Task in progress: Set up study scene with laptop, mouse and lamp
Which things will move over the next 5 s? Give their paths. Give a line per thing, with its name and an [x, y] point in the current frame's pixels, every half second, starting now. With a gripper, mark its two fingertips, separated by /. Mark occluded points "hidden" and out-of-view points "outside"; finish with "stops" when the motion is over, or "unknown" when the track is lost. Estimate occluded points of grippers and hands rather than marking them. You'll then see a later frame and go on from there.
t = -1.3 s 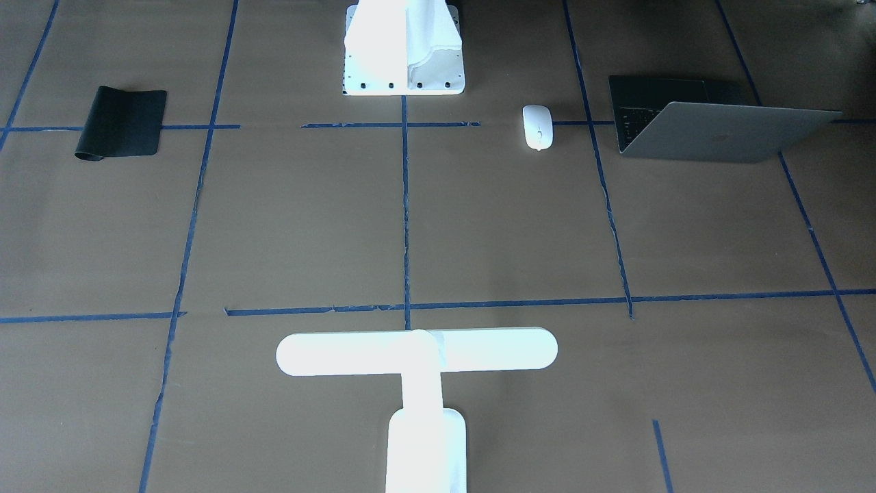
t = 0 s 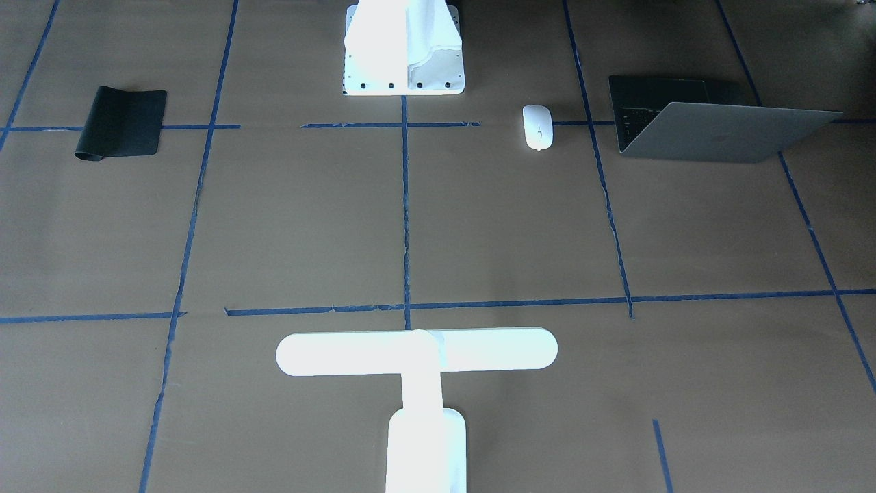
grey laptop: [709, 120] [709, 120] [709, 120] [709, 120] [709, 120] [709, 120] [698, 123] [680, 126] [671, 137] [647, 162] [582, 223]
white computer mouse: [538, 127] [538, 127] [538, 127] [538, 127] [538, 127] [538, 127] [538, 127] [538, 127] [531, 128] [523, 129] [513, 130]
robot's left gripper: outside outside outside/[858, 127] [837, 134]/[786, 100] [779, 140]/[749, 97] [763, 130]/[741, 87] [755, 128]/[741, 100] [738, 121]/[737, 118] [718, 119]/[716, 116] [681, 142]/[680, 139] [626, 215]/[625, 211]

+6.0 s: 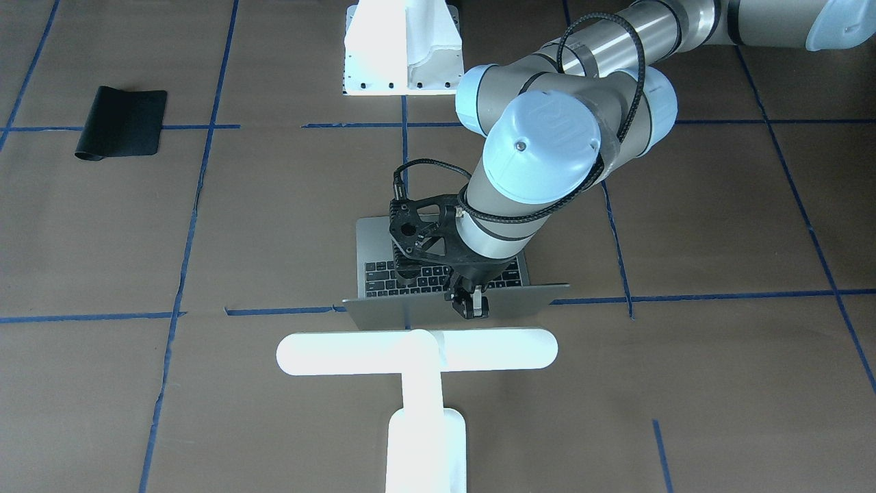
robot's left gripper: [453, 294]/[452, 286] [464, 309]/[457, 266] [587, 273]/[566, 217] [755, 227]/[711, 175] outside/[864, 148] outside outside stops
robot's right gripper: outside outside outside outside outside [1, 117]/outside [71, 132]/[27, 136] [98, 135]/[57, 139] [94, 130]/[63, 136] [104, 129]/[81, 135] [95, 132]/[95, 133]

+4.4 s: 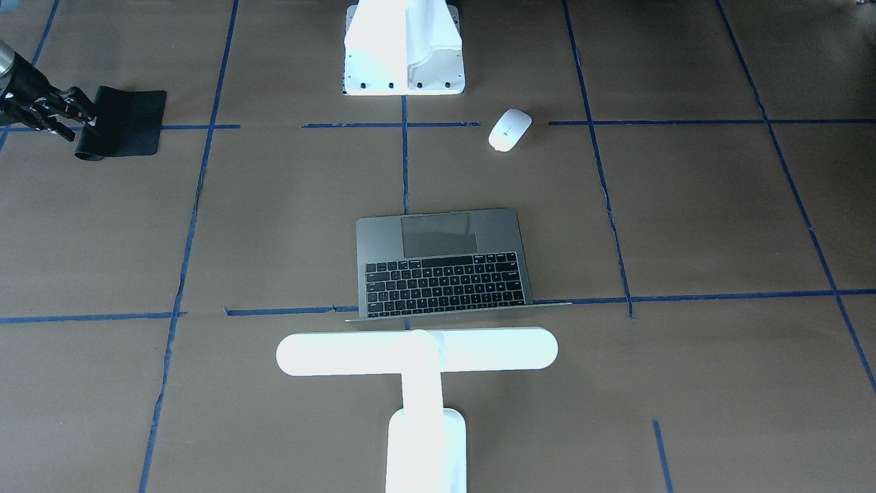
black mouse pad: [122, 123] [124, 124] [126, 148] [163, 177] [218, 202] [273, 228] [299, 238] [308, 239] [317, 241] [303, 250] [297, 253]
robot's right gripper: [104, 129]/[78, 135] [99, 132]/[92, 134] [93, 141]/[92, 141] [139, 208]/[138, 208] [250, 241]/[249, 241] [277, 241]/[276, 241] [281, 242]/[280, 242] [296, 242]/[295, 242] [297, 248]/[296, 248] [277, 251]/[257, 253] [263, 254]/[213, 256]

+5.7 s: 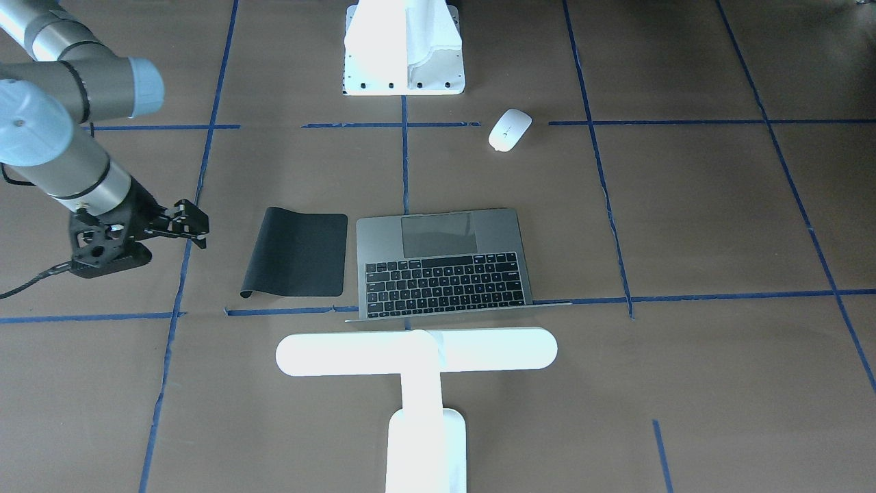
white computer mouse: [509, 130] [509, 130] [509, 130] [509, 130] [509, 130] [509, 130] [508, 130] [505, 130] [497, 129] [489, 128] [470, 134]
robot's left gripper: outside [809, 166]/[750, 142] [649, 179]/[601, 152] [560, 156]/[521, 132] [534, 135]/[498, 112] [529, 130]/[495, 109] [525, 132]/[492, 111] [520, 138]/[489, 116] [512, 136]/[490, 121] [505, 133]/[482, 118] [488, 149]/[461, 135]
robot's right gripper: [197, 243]/[142, 255] [30, 213]/outside outside outside stops

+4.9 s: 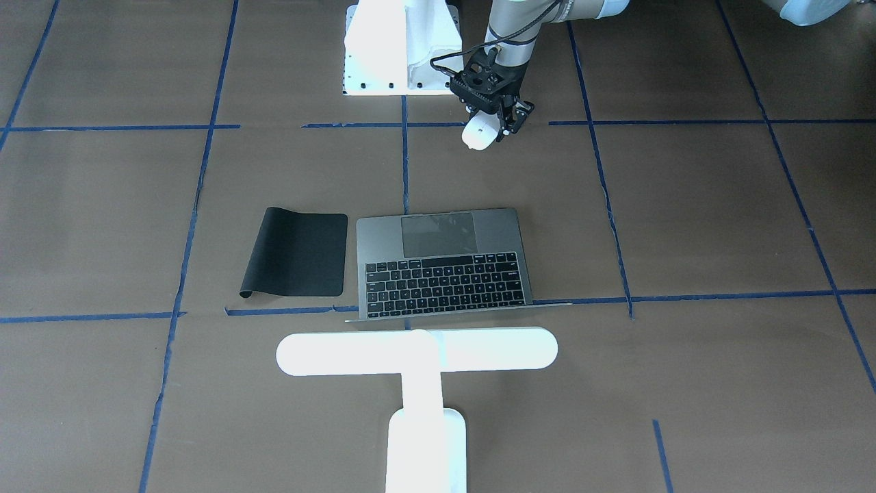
white computer mouse: [483, 127] [435, 152] [386, 177] [335, 205] [278, 239] [282, 250] [287, 262] stops
robot's left gripper: [493, 144]/[468, 129] [457, 165]/[428, 153] [395, 189]/[363, 182] [322, 220]/[288, 217] [299, 238]/[264, 238] [303, 245]/[252, 244] [304, 243]/[250, 240] [401, 227]/[349, 215] [598, 177]/[545, 163] [803, 138]/[744, 127] outside/[867, 103]

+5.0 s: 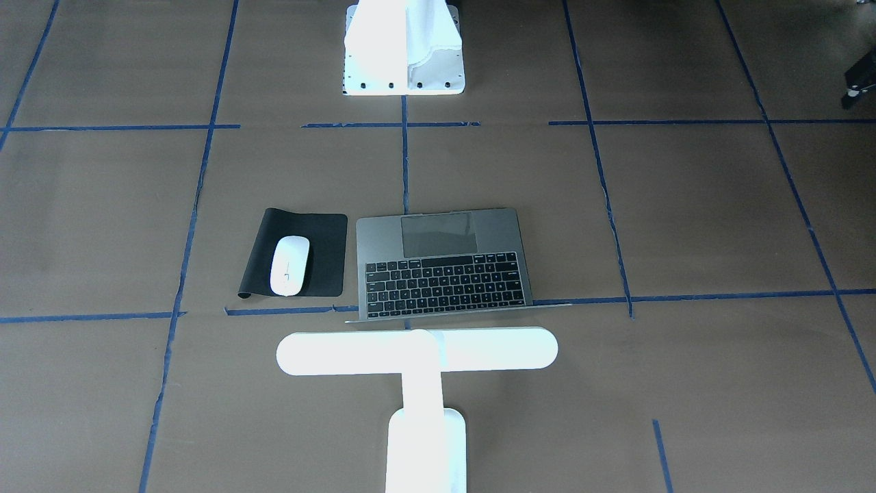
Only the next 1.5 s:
robot's left gripper: outside/[869, 103] outside outside outside/[875, 120]

